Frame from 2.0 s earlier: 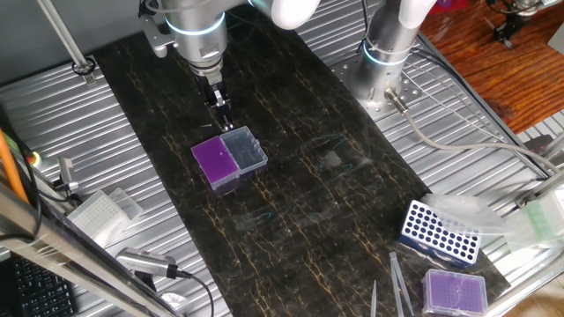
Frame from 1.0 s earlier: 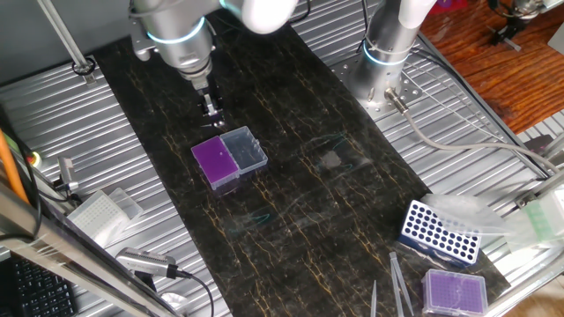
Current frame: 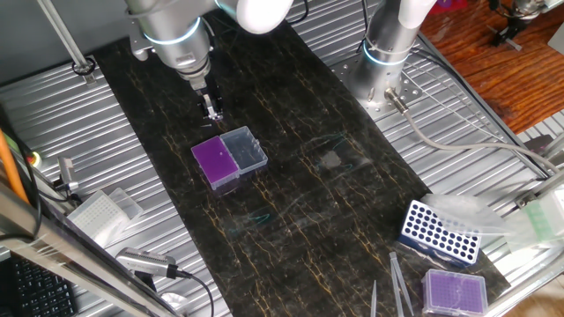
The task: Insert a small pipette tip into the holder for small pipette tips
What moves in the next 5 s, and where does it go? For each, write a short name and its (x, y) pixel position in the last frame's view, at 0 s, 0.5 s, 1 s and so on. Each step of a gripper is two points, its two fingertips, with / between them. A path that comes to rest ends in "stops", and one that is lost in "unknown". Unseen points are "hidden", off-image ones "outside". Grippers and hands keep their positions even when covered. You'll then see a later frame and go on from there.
gripper: (218, 116)/(218, 116) (218, 117)/(218, 117) (219, 115)/(219, 115) (220, 112)/(220, 112) (221, 110)/(221, 110) (216, 113)/(216, 113) (212, 111)/(212, 111) (206, 111)/(206, 111) (204, 113)/(204, 113) (202, 116)/(202, 116) (202, 117)/(202, 117)

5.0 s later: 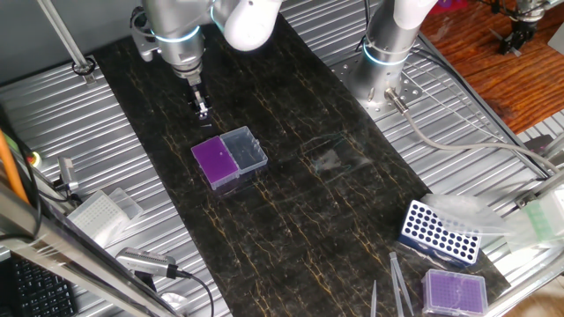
gripper: (202, 117)/(202, 117) (202, 118)/(202, 118) (203, 123)/(203, 123) (208, 123)/(208, 123) (208, 123)/(208, 123) (208, 124)/(208, 124) stops

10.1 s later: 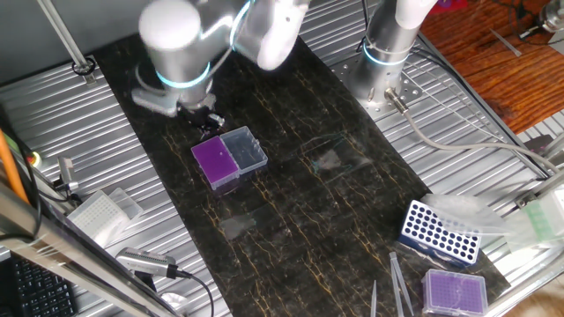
gripper: (206, 132)/(205, 131) (206, 132)/(205, 132) (209, 129)/(208, 129) (213, 126)/(212, 126) (215, 125)/(214, 125) (215, 125)/(214, 125) (222, 122)/(221, 122) (221, 125)/(220, 125) (221, 125)/(220, 125) (216, 125)/(215, 125) (213, 126)/(212, 126)

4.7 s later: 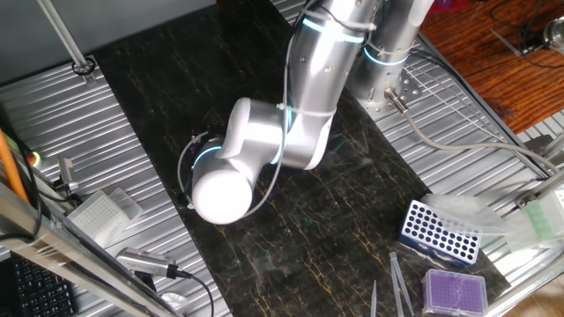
gripper: (216, 125)/(214, 126) (213, 126)/(212, 126) (210, 127)/(209, 127) (210, 126)/(209, 127) (210, 126)/(209, 127) (209, 126)/(208, 127) (210, 129)/(209, 129) (211, 133)/(210, 134) (211, 135)/(210, 136) stops

